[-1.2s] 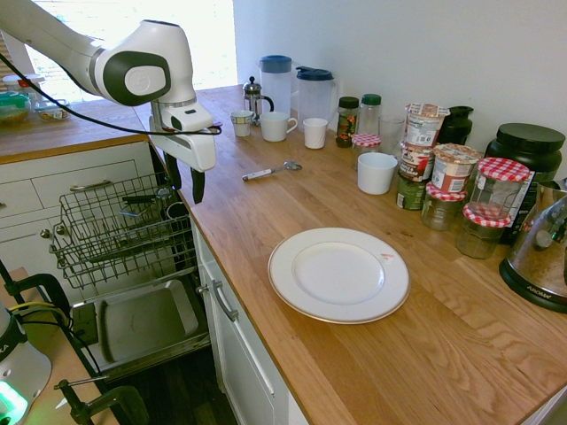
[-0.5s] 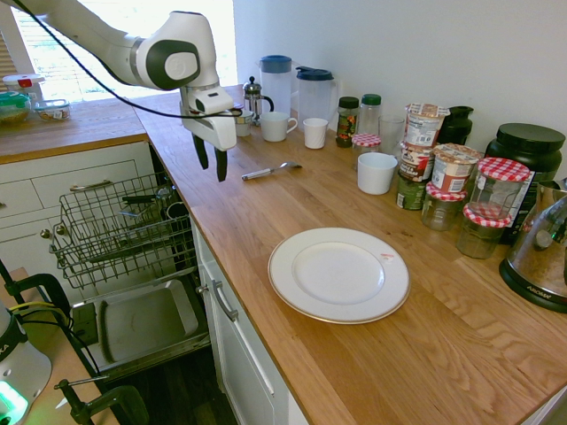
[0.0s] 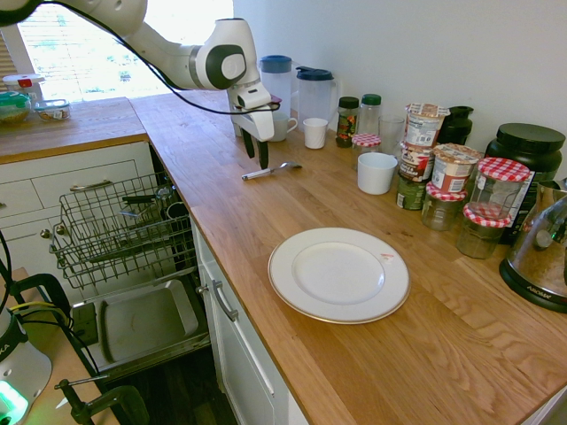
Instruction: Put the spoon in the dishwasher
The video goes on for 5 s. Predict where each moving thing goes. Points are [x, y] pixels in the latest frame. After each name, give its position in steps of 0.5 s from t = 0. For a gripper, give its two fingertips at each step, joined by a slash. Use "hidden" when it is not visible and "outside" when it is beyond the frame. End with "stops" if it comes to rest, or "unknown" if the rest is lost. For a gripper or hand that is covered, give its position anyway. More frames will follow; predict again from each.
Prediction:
white-handled metal spoon: [272, 171] [272, 171] [272, 171] [272, 171] [272, 171] [270, 167] [250, 148] [194, 135] [128, 160] [107, 182] [102, 199]
gripper: [266, 167]/[254, 157] [281, 171]/[270, 162] [283, 173]/[272, 164] [283, 173]/[273, 163] [280, 173]/[274, 166] [278, 170]/[277, 169] [265, 149]/[264, 149] [198, 134]/[198, 134] [135, 162]/[134, 162] [116, 171]/[116, 171] [110, 194]/[110, 194]

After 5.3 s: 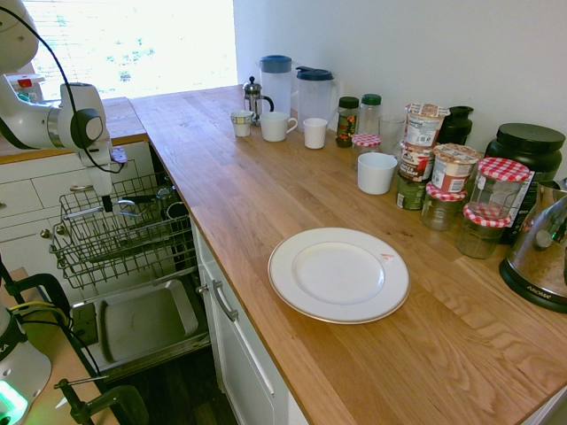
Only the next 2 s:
white-handled metal spoon: [100, 208] [104, 232] [112, 242] [112, 246] [112, 248]
gripper: [109, 208]/[109, 207] [114, 233]/[114, 232] [120, 240]/[120, 240] [123, 240]/[123, 239] [125, 235]/[124, 229]

